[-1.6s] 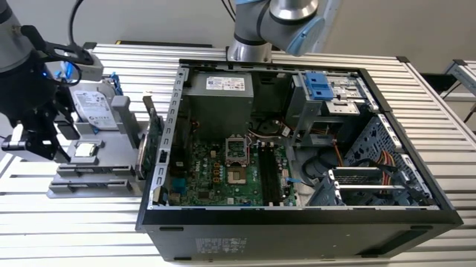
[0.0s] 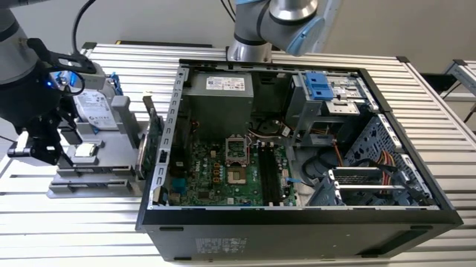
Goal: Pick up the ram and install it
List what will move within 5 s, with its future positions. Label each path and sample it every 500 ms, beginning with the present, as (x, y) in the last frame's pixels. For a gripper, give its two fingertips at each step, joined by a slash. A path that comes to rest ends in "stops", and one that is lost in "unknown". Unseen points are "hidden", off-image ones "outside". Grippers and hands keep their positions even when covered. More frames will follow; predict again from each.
gripper: (77, 132)/(60, 173) (79, 134)/(62, 175) (80, 136)/(64, 177) (81, 138)/(65, 179) (82, 141)/(66, 182) (83, 143)/(67, 185) (84, 145)/(69, 186) (85, 147)/(70, 188) (86, 148)/(71, 189) (88, 150)/(73, 191) (89, 152)/(74, 193)

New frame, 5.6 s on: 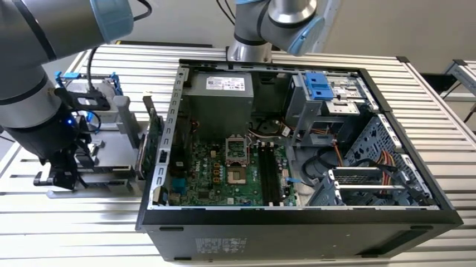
gripper: (90, 155)/(76, 195) (91, 157)/(77, 198) (92, 159)/(78, 199) (93, 160)/(79, 201) (94, 162)/(80, 202) (94, 164)/(80, 204) stops

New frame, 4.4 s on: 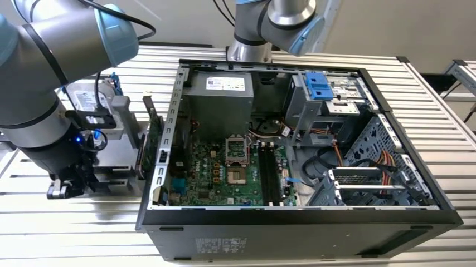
gripper: (96, 166)/(82, 206) (96, 166)/(82, 206) (96, 166)/(82, 206) (96, 166)/(82, 206) (92, 188)/(92, 188) stops

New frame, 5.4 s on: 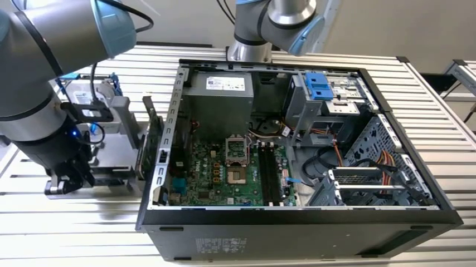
RAM stick: (86, 182) (85, 180) (84, 179) (83, 178) (83, 177) (81, 175) (81, 174) (80, 173) (79, 172) stops
gripper: (89, 185)/(89, 185) (88, 183)/(88, 183) (87, 182)/(87, 182) (86, 180)/(86, 180) (85, 179)/(85, 179) (84, 178)/(84, 178) (83, 176)/(83, 176) (82, 176)/(82, 176) (81, 174)/(81, 174) stops

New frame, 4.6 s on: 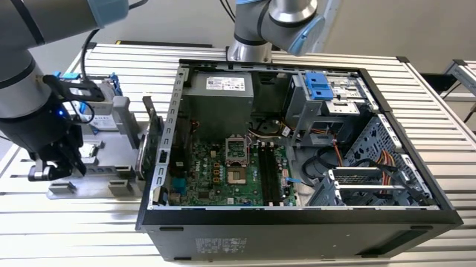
RAM stick: (77, 171) (76, 169) (75, 168) (74, 167) (73, 165) (72, 163) (71, 162) (71, 160) (70, 158) (69, 156) (68, 154)
gripper: (80, 173)/(80, 173) (79, 172)/(79, 172) (78, 170)/(78, 170) (77, 169)/(77, 169) (75, 167)/(75, 167) (74, 165)/(74, 165) (72, 163)/(72, 163) (71, 161)/(71, 161) (69, 160)/(69, 160) (68, 158)/(68, 158) (67, 156)/(67, 156)

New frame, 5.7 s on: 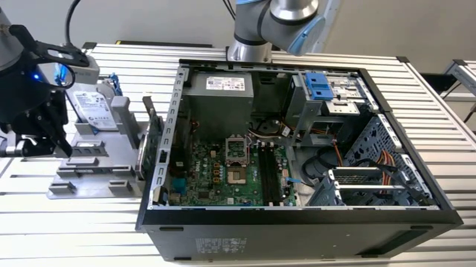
RAM stick: (66, 152) (65, 151) (65, 149) (64, 148) (63, 147) (62, 145) (60, 143) (59, 142) (58, 140) (57, 138) (55, 136)
gripper: (65, 154)/(65, 154) (64, 153)/(64, 153) (63, 152)/(63, 152) (62, 150)/(62, 150) (61, 149)/(61, 149) (59, 147)/(59, 147) (58, 145)/(58, 145) (57, 144)/(57, 144) (55, 142)/(55, 142) (53, 140)/(53, 140) (52, 138)/(52, 138)

